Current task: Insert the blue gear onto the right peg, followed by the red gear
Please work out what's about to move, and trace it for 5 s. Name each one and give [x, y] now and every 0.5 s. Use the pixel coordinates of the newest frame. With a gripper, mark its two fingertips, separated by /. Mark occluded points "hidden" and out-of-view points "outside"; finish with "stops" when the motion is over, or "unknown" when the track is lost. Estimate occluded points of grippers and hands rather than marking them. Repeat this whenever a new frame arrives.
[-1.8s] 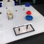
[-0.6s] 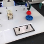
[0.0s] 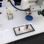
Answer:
large blue gear: [29, 18] [29, 18] [29, 18] [31, 18] [33, 16] [35, 15] [34, 17] [32, 19] [31, 23] [30, 25] [30, 24]
robot gripper: [29, 16]/[39, 15] [27, 20]/[37, 18] [27, 20]/[36, 18] [29, 20]/[35, 18] [30, 18]/[37, 17] [31, 18]/[39, 16] [30, 19]/[39, 17] [28, 22]/[37, 20] [27, 26]/[36, 24] [26, 28]/[35, 26] [26, 27]/[35, 26]

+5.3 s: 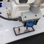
large blue gear: [30, 24] [29, 25] [29, 25] [28, 25] [28, 25] [29, 25] [29, 24] [29, 25] [28, 25] [28, 27] [27, 28]
robot gripper: [26, 27]/[35, 25] [25, 28]/[34, 26] [25, 28]/[34, 26] [25, 28]/[34, 26] [25, 28]/[33, 26] [25, 27]/[34, 26] [25, 27]/[34, 25] [25, 28]/[33, 26] [25, 28]/[33, 26] [24, 30]/[33, 28] [24, 31]/[32, 29]

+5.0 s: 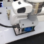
red gear: hidden hidden hidden [29, 13] [29, 13] [29, 13] [29, 13] [29, 13] [29, 13] [30, 12] [31, 10]
robot gripper: [24, 31]/[32, 29] [23, 30]/[34, 28] [24, 25]/[37, 23] [25, 18]/[37, 16] [25, 14]/[36, 12] [26, 12]/[36, 10] [26, 12]/[35, 11] [25, 13]/[34, 12] [25, 14]/[33, 13] [27, 14]/[32, 12] [29, 11]/[33, 10]

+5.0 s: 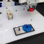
red gear: [31, 10] [32, 8] [33, 7] [33, 10] [34, 13] [34, 16] [32, 20] [30, 23] [29, 24] [29, 24] [29, 24]
robot gripper: [29, 11]/[33, 10] [30, 9]/[34, 8] [30, 8]/[36, 7] [30, 12]/[36, 11] [30, 15]/[37, 14] [30, 18]/[38, 17] [28, 22]/[35, 20] [26, 25]/[33, 23] [26, 26]/[32, 24] [26, 26]/[32, 25] [26, 26]/[33, 24]

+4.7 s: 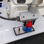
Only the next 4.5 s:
red gear: [29, 24] [29, 24] [28, 25] [28, 25] [29, 25] [29, 24] [29, 23] [28, 25] [28, 27] [28, 27]
robot gripper: [26, 26]/[32, 24] [26, 25]/[33, 24] [25, 26]/[32, 25] [25, 26]/[32, 25] [25, 26]/[32, 25] [26, 26]/[32, 24] [26, 25]/[32, 24] [25, 27]/[31, 25] [24, 28]/[31, 27] [24, 29]/[32, 27]

